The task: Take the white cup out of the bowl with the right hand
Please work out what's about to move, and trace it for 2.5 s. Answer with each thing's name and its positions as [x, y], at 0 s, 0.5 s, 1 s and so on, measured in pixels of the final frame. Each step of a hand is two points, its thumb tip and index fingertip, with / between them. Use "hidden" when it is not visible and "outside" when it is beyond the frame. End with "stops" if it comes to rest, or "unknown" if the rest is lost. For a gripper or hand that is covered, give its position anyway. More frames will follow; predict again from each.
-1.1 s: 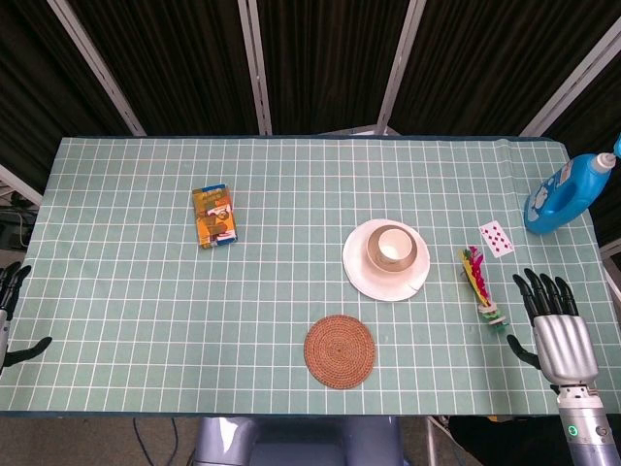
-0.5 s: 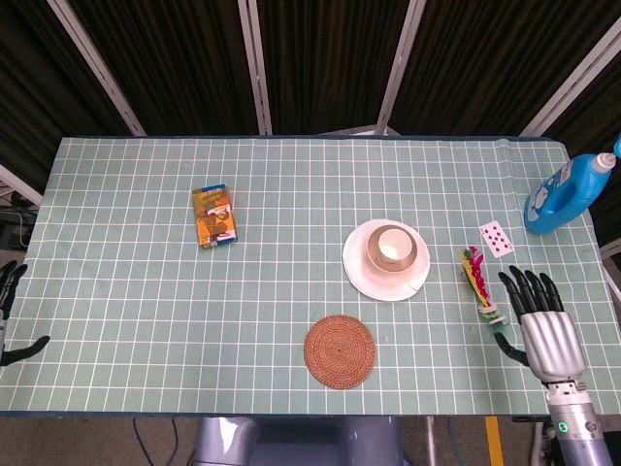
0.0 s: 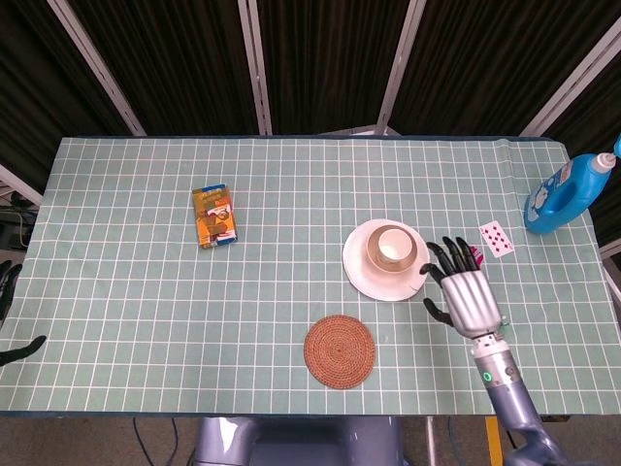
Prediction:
white cup: [394, 246] [394, 246] [394, 246] [394, 246] [392, 241] [431, 271]
right robot hand: [425, 300]/[421, 272] [397, 280]/[395, 260] [394, 268]/[393, 251] [399, 260]/[398, 256] [397, 255]/[396, 251] [437, 289]/[436, 284]

